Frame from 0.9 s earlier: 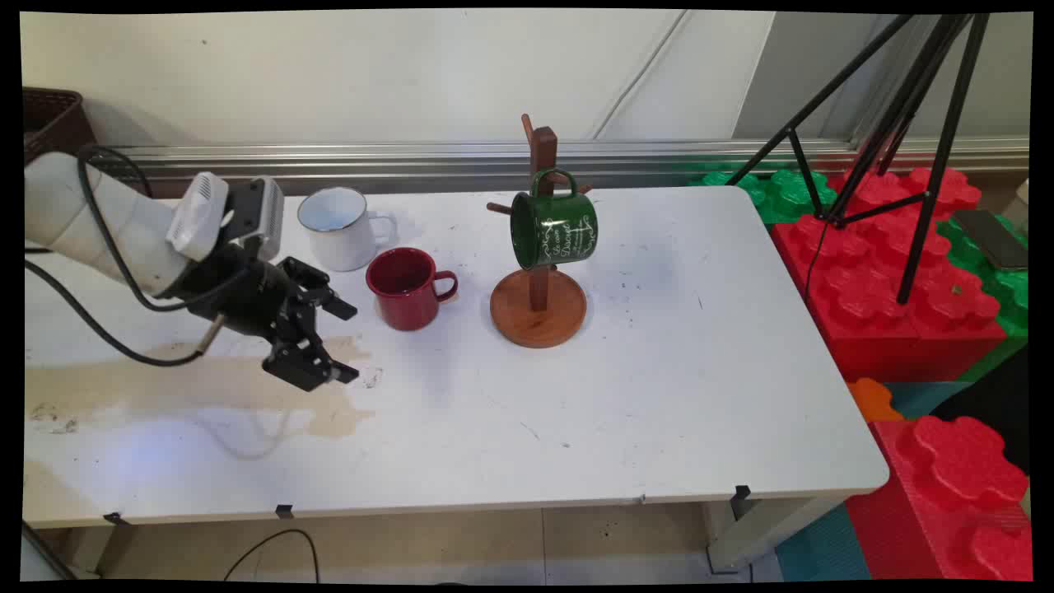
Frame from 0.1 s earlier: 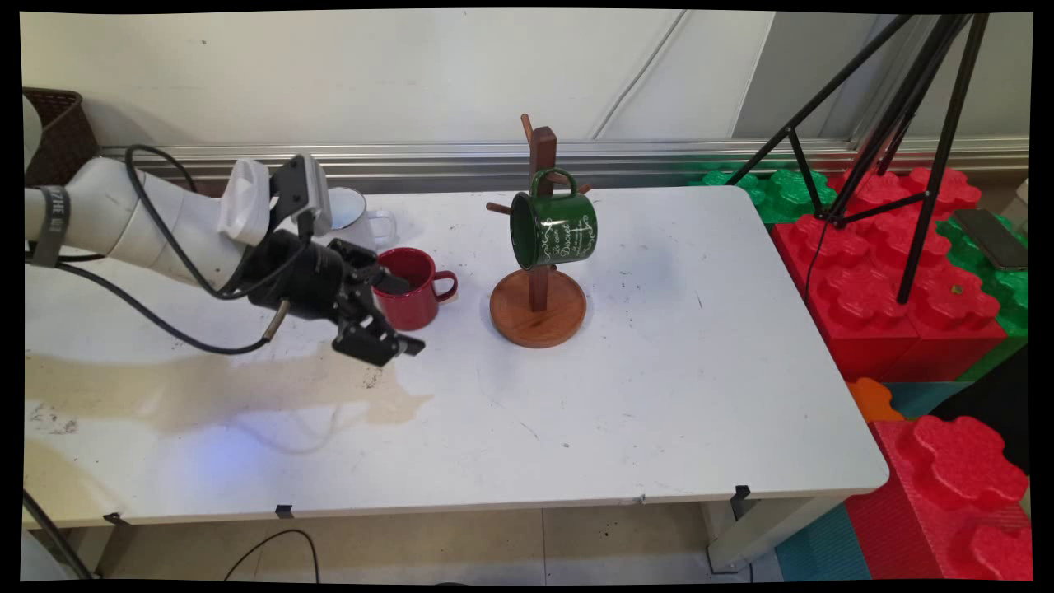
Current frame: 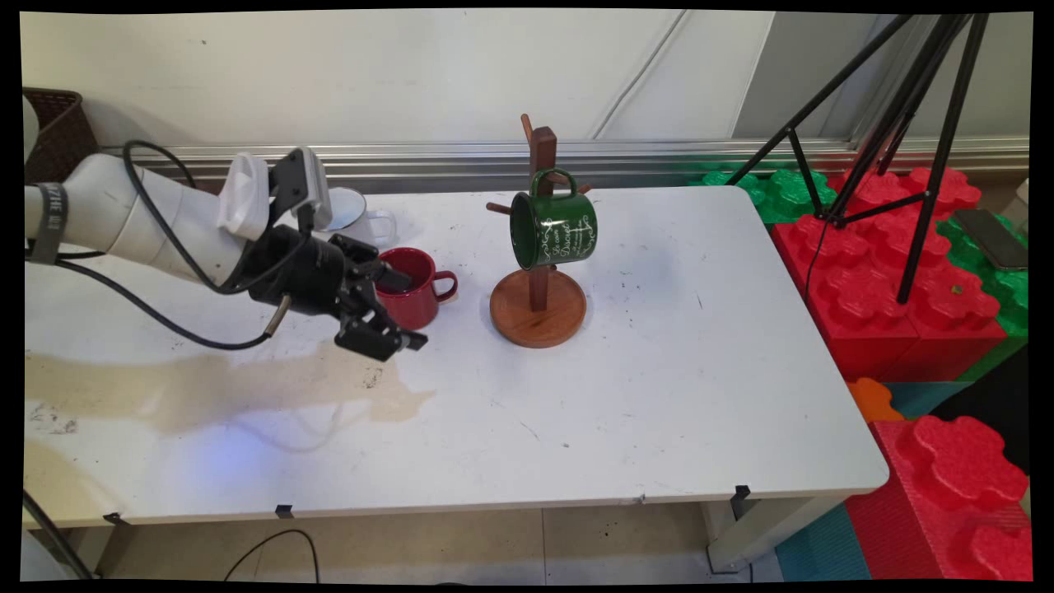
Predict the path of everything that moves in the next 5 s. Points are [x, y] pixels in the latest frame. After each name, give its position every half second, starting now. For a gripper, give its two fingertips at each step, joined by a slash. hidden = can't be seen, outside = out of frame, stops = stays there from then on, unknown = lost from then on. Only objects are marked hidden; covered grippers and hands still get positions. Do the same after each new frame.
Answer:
green mug: [555, 226] [555, 226] [555, 226] [555, 226] [555, 226] [555, 226] [559, 224] [551, 224] [563, 221] [569, 239] [549, 283]
robot gripper: [427, 341]/[410, 282] [442, 316]/[415, 260] [478, 287]/[443, 237] [525, 270]/[489, 228] [573, 253]/[534, 219] [596, 250]/[560, 220] [572, 244]/[565, 236] [564, 244]/[557, 235] [575, 242]/[568, 234] [579, 265]/[573, 255] [554, 315]/[550, 303]

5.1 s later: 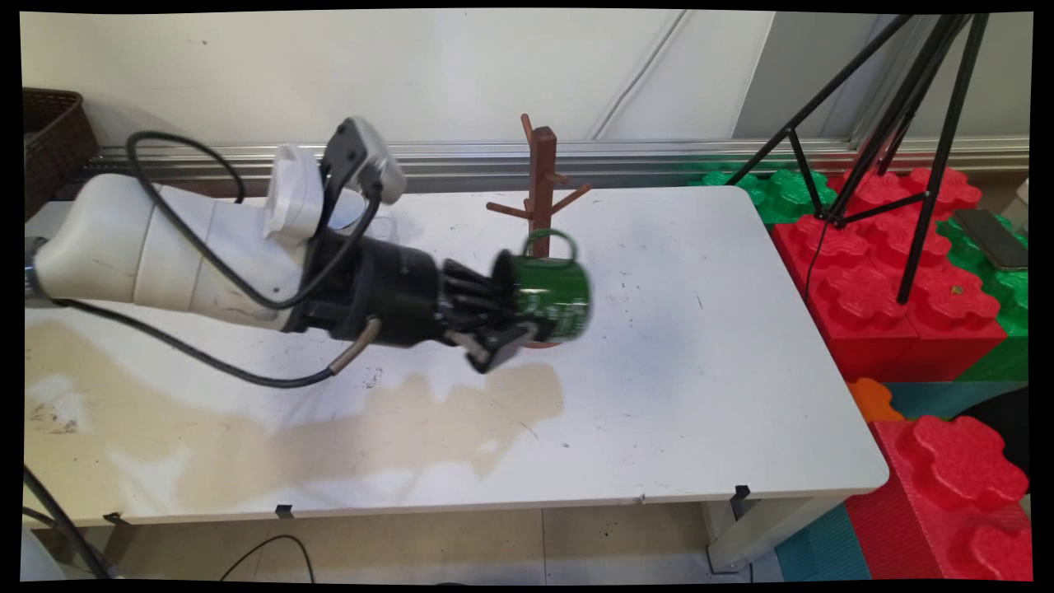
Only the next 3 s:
green mug: [543, 295] [449, 302] [397, 313] [341, 317] [310, 310] [309, 313] [311, 320]
robot gripper: [547, 328]/[543, 316] [445, 337]/[443, 325] [387, 349]/[387, 336] [328, 349]/[329, 337] [298, 340]/[299, 329] stops

